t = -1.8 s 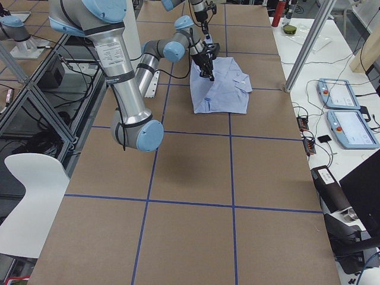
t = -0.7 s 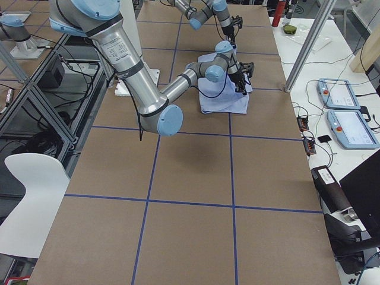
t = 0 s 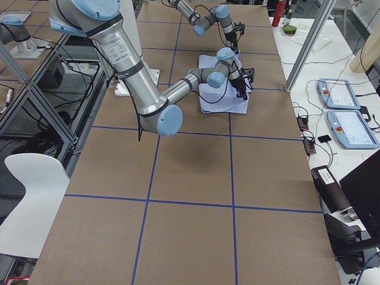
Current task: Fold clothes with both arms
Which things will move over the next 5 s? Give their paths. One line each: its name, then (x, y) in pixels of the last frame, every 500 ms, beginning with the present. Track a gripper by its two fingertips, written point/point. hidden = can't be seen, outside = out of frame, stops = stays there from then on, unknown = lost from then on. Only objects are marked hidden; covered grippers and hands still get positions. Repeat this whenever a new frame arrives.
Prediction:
light blue shirt: (224, 83) (224, 84) (225, 84) (225, 84) (225, 84) (225, 84) (225, 84) (228, 80) (233, 75) (240, 72) (240, 72)
robot's left gripper: (238, 53)/(238, 54) (235, 49)/(233, 54) (222, 44)/(218, 49) (207, 52)/(203, 56) (205, 55)/(202, 59) (203, 59)/(202, 60) (202, 59)/(202, 59) (215, 50)/(215, 50) (240, 47)/(240, 47) (258, 49)/(258, 49) (255, 45)/(254, 48)
robot's right gripper: (246, 99)/(246, 99) (245, 90)/(245, 97) (242, 86)/(242, 98) (242, 86)/(241, 98) (242, 86)/(241, 98) (242, 86)/(241, 98) (242, 85)/(241, 97) (242, 85)/(241, 97) (241, 84)/(241, 97) (240, 83)/(240, 95) (238, 79)/(235, 91)

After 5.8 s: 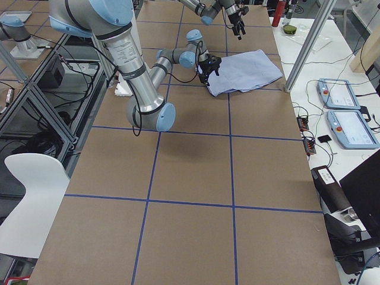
robot's left gripper: (244, 35)/(240, 40) (241, 33)/(238, 37) (241, 33)/(237, 37) (241, 33)/(237, 38) (241, 33)/(237, 38) (241, 33)/(237, 38) (240, 33)/(237, 37) (230, 36)/(227, 38) (214, 51)/(214, 52) (205, 60)/(206, 61) (198, 65)/(199, 66)
robot's right gripper: (217, 77)/(209, 86) (217, 80)/(209, 88) (216, 83)/(209, 90) (216, 86)/(209, 93) (215, 88)/(211, 92) (215, 89)/(213, 91) (215, 90)/(214, 90) (215, 86)/(215, 86) (216, 83)/(215, 83) stops

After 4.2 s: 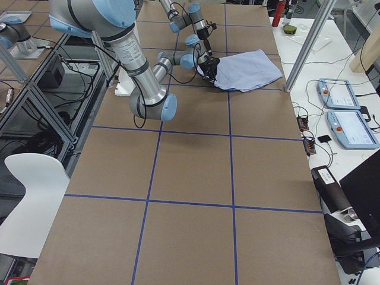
light blue shirt: (242, 71) (242, 71) (242, 71) (241, 71) (239, 72) (231, 73) (216, 77) (208, 79) (207, 80) (209, 80) (210, 80)
robot's left gripper: (211, 54)/(212, 55) (202, 62)/(203, 63) (197, 66)/(198, 67) (197, 67)/(198, 68) (197, 67)/(197, 67) (193, 58)/(193, 58) (184, 43)/(184, 43) (180, 37)/(180, 37) (192, 48)/(192, 48) (206, 51)/(206, 51) (217, 57)/(217, 57)
robot's right gripper: (216, 83)/(215, 83) (216, 83)/(216, 83) (216, 82)/(216, 82) (216, 82)/(216, 82) (216, 83)/(215, 84) (205, 79)/(205, 79) (182, 65)/(182, 65) (182, 62)/(182, 63) (201, 64)/(200, 65) (218, 71)/(217, 71) (226, 77)/(226, 77)

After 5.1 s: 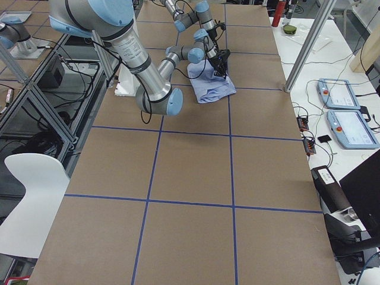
robot's left gripper: (218, 57)/(218, 57) (221, 60)/(221, 60) (222, 60)/(222, 60) (225, 53)/(224, 57) (230, 42)/(228, 47) (230, 39)/(228, 44) (230, 38)/(227, 43) (227, 33)/(223, 38) (230, 14)/(224, 20) outside/(223, 0) outside
robot's right gripper: (227, 78)/(227, 79) (228, 82)/(228, 82) (229, 80)/(228, 82) (233, 69)/(230, 77) (224, 73)/(224, 81) (229, 78)/(230, 85) (239, 68)/(240, 77) (241, 71)/(241, 81) (233, 96)/(239, 109) (217, 144)/(223, 162) (184, 174)/(184, 196)

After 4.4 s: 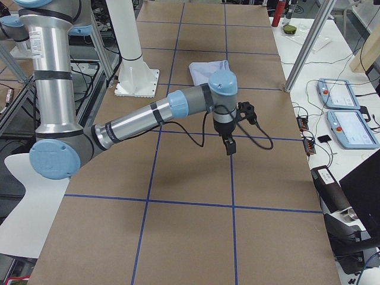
robot's left gripper: outside/(224, 3) outside outside outside/(208, 0) outside/(208, 0) outside outside stops
robot's right gripper: (221, 137)/(228, 155) (187, 172)/(187, 194) (183, 182)/(182, 203) (185, 182)/(184, 203) (183, 182)/(184, 202) (183, 181)/(184, 202) (183, 181)/(184, 202) (183, 181)/(184, 202) (182, 183)/(183, 204) (181, 186)/(181, 207) (181, 186)/(181, 207)

